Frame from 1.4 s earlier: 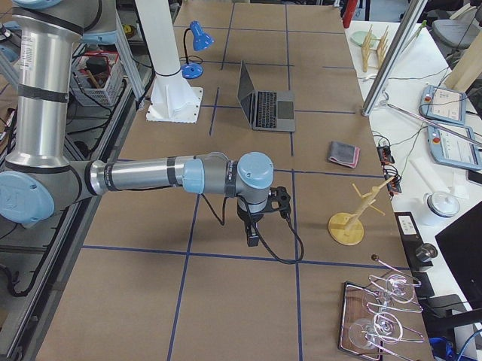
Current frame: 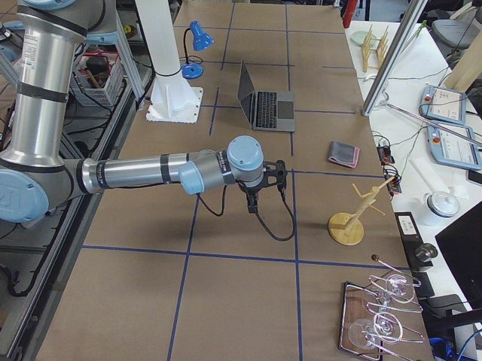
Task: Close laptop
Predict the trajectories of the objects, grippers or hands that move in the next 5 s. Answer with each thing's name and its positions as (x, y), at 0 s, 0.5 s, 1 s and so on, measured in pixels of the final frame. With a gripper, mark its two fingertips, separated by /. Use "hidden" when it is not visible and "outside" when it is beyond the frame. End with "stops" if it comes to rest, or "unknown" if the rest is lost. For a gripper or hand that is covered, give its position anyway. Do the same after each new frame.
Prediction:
left gripper: (253, 213)/(252, 209) (243, 186)/(243, 183) (233, 160)/(234, 158) (225, 143)/(227, 141) (218, 131)/(220, 129) (210, 119)/(213, 117) (212, 116)/(215, 114) (216, 115)/(218, 113) (224, 111)/(225, 109) (233, 105)/(233, 103) (236, 101)/(237, 99)
right gripper: outside outside (254, 40)/(260, 38) (248, 47)/(253, 46) (240, 58)/(243, 56) (232, 69)/(233, 67) (233, 71)/(234, 69) (236, 70)/(237, 69) (239, 69)/(240, 67) (242, 68)/(242, 66) (245, 67)/(246, 64)

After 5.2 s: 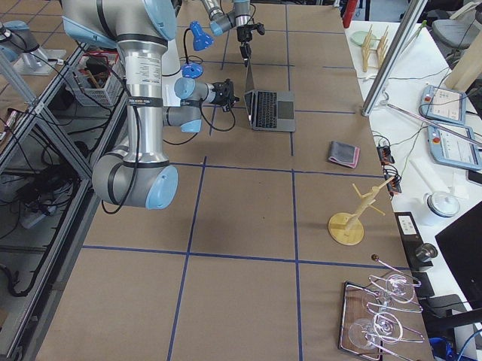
left gripper: (238, 100)/(238, 98) (247, 101)/(247, 98) (256, 101)/(256, 99) (266, 106)/(266, 103) (278, 113)/(277, 110) (278, 118)/(278, 115) (278, 126)/(278, 123) (280, 140)/(280, 136) (283, 153)/(283, 150) (286, 177)/(286, 173) (280, 213)/(279, 209)
right gripper: (247, 66)/(248, 64) (253, 66)/(253, 64) (258, 67)/(259, 65) (263, 70)/(264, 68) (268, 74)/(269, 72) (271, 82)/(272, 80) (275, 86)/(275, 83) (279, 71)/(279, 69) (282, 57)/(283, 55) (284, 38)/(285, 35) outside

